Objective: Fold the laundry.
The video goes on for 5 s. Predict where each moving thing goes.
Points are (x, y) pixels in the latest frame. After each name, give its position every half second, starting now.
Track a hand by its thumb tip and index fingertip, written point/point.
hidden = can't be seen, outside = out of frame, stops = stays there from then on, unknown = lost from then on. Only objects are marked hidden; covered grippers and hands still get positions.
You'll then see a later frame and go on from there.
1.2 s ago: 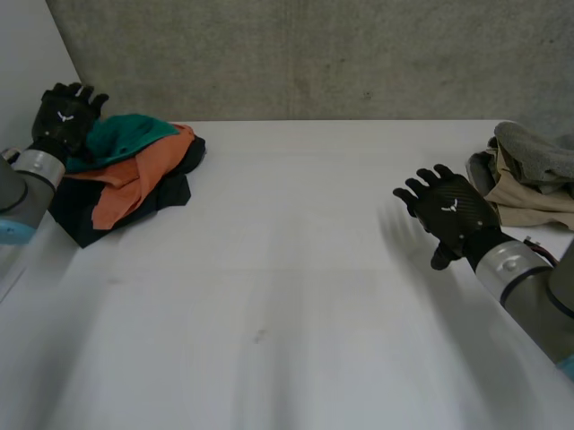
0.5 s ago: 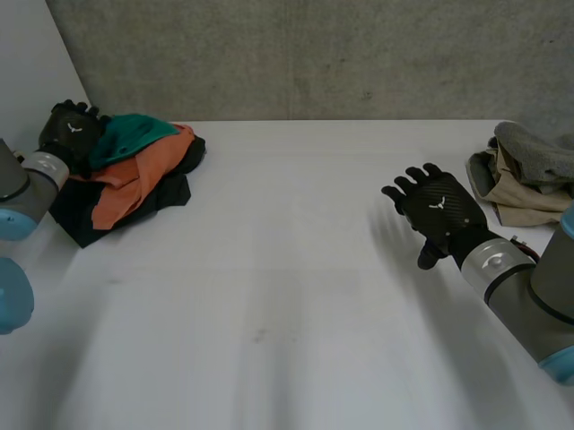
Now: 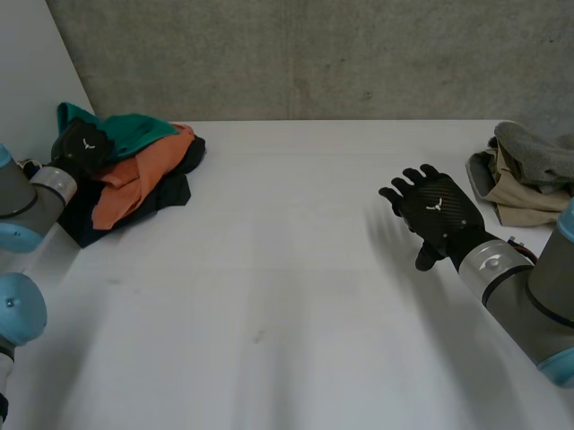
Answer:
green towel: (109, 139) (109, 142) (109, 142) (109, 139) (131, 113) (274, 212) (349, 267) (332, 233) (316, 198) (309, 172) (309, 204)
left black robot hand: (97, 170)/(112, 146) (79, 113)/(91, 105) (102, 136)/(116, 86) (94, 160)/(105, 135) (113, 87)/(128, 71) (255, 148)/(283, 90) (308, 211)/(338, 137) (256, 186)/(278, 130) (203, 161)/(219, 124) (187, 166)/(200, 137) (189, 222)/(207, 177)
right black robot hand: (421, 267)/(380, 192) (423, 264)/(382, 189) (426, 262)/(386, 187) (431, 262)/(390, 188) (439, 258)/(398, 184) (463, 253)/(432, 178) (471, 227)/(448, 161) (463, 188)/(440, 137) (454, 148)/(433, 113) (448, 164)/(427, 132) (439, 240)/(415, 204)

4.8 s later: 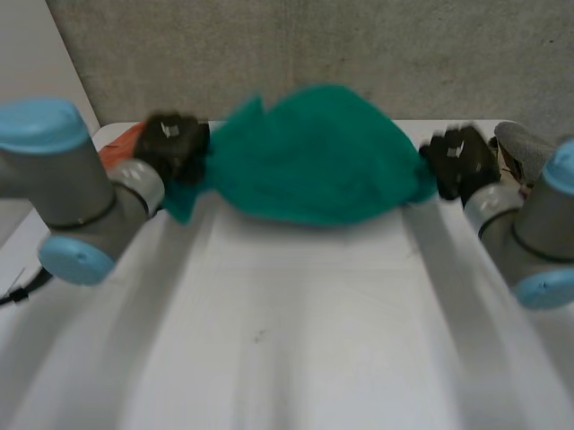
green towel: (309, 159) (309, 226) (311, 227) (318, 232) (329, 248) (367, 189) (405, 119) (372, 162) (323, 183) (294, 164) (294, 106)
left black robot hand: (191, 182)/(205, 154) (182, 262)/(205, 209) (177, 285)/(205, 241) (177, 278)/(201, 247) (163, 289)/(182, 263) (161, 264)/(177, 252) outside (246, 205)/(260, 145) (250, 201)/(263, 163) (109, 100)/(113, 79) outside
right black robot hand: (446, 195)/(424, 161) (436, 265)/(410, 226) (438, 269)/(411, 227) (460, 278)/(426, 238) (504, 300)/(456, 265) (509, 174)/(478, 151) (495, 45)/(477, 22) (448, 83)/(423, 49) outside (496, 105)/(476, 78) (484, 50)/(471, 35)

